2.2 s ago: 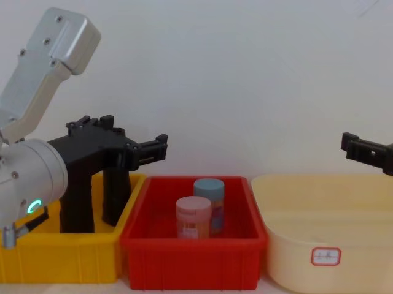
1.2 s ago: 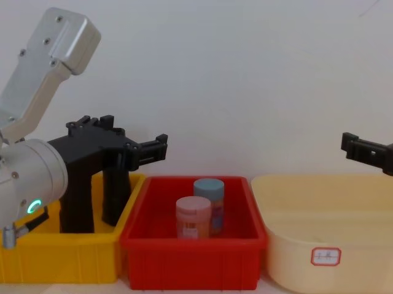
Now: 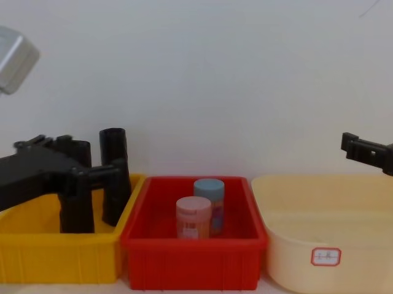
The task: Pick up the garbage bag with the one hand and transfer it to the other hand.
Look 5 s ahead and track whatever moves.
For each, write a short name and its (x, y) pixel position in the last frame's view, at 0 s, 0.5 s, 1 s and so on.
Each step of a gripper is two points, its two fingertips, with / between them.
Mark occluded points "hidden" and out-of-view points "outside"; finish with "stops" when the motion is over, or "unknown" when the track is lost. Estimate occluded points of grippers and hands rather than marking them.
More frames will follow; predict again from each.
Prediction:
black garbage bag roll: (76, 195) (76, 195) (76, 195) (76, 195) (75, 195) (74, 195) (74, 195) (76, 195) (74, 194) (78, 177) (95, 128)
robot's left gripper: (74, 139)/(123, 164) (32, 161)/(80, 182) (18, 173)/(63, 190) (22, 173)/(66, 188) (31, 163)/(75, 177) (43, 157)/(86, 169) (55, 153)/(97, 165) (63, 156)/(101, 167) (73, 159)/(95, 165) (78, 150)/(96, 156) (95, 91)/(113, 94)

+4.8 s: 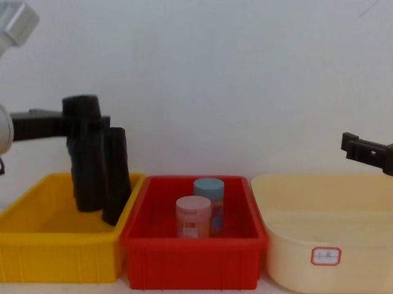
black garbage bag roll: (86, 153) (108, 90) (156, 72) (210, 77) (235, 79) (243, 80) stops
robot's left gripper: (87, 120)/(105, 124) (109, 51)/(126, 51) (153, 36)/(171, 32) (207, 41)/(225, 36) (232, 43)/(251, 39) (239, 43)/(258, 39) (241, 44)/(260, 39) stops
robot's right gripper: (343, 138)/outside (343, 138)/outside (343, 138)/outside (343, 138)/outside (342, 136)/outside (321, 125)/(371, 114) (274, 112)/(315, 97) (232, 111)/(267, 94) (230, 111)/(263, 94) (232, 111)/(265, 94) (222, 110)/(254, 95)

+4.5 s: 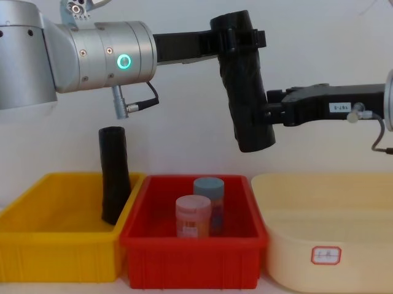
black garbage bag roll: (243, 81) (243, 81) (243, 81) (243, 81) (239, 81) (241, 80) (250, 76) (266, 81) (290, 99) (312, 121) (297, 222)
robot's left gripper: (242, 44)/(261, 39) (242, 44)/(261, 39) (242, 44)/(261, 39) (242, 44)/(261, 39) (242, 44)/(261, 39) (239, 44)/(265, 39) (230, 46)/(274, 36) (221, 44)/(263, 33) (186, 49)/(226, 39) (147, 58)/(188, 52) (118, 63)/(160, 62)
robot's right gripper: (232, 111)/(265, 94) (222, 110)/(254, 95) (211, 110)/(244, 95) (202, 109)/(234, 96) (206, 106)/(224, 99) (206, 105)/(224, 98) (215, 99)/(233, 92) (235, 99)/(254, 93) (260, 123)/(280, 115) (282, 143)/(302, 136) (283, 153)/(318, 140)

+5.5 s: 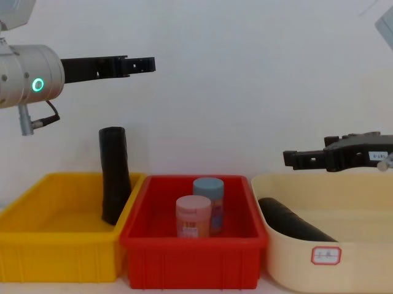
robot's right gripper: (284, 156)/(322, 141) (259, 166)/(295, 148) (207, 191)/(238, 166) (183, 187)/(211, 162) (180, 194)/(206, 168) (176, 202)/(201, 176) (174, 215)/(198, 189) (174, 222)/(198, 197) (170, 226)/(193, 201) (169, 225)/(187, 206) (170, 222)/(186, 205)

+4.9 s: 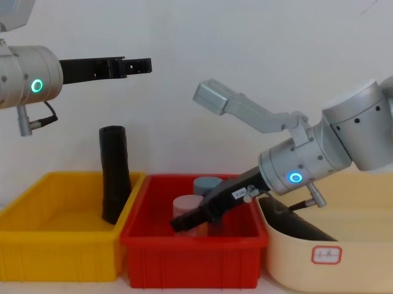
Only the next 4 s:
pink-lidded toothpick jar: (191, 225) (201, 196) (237, 143) (295, 119) (337, 188) (356, 223) (364, 224) stops
robot's right gripper: (170, 224)/(185, 207) (177, 196)/(194, 180) (214, 135)/(233, 121) (277, 105)/(299, 91) (310, 143)/(334, 128) (318, 164)/(351, 144) (309, 142)/(345, 121) (293, 98)/(335, 81) (280, 68)/(328, 56)

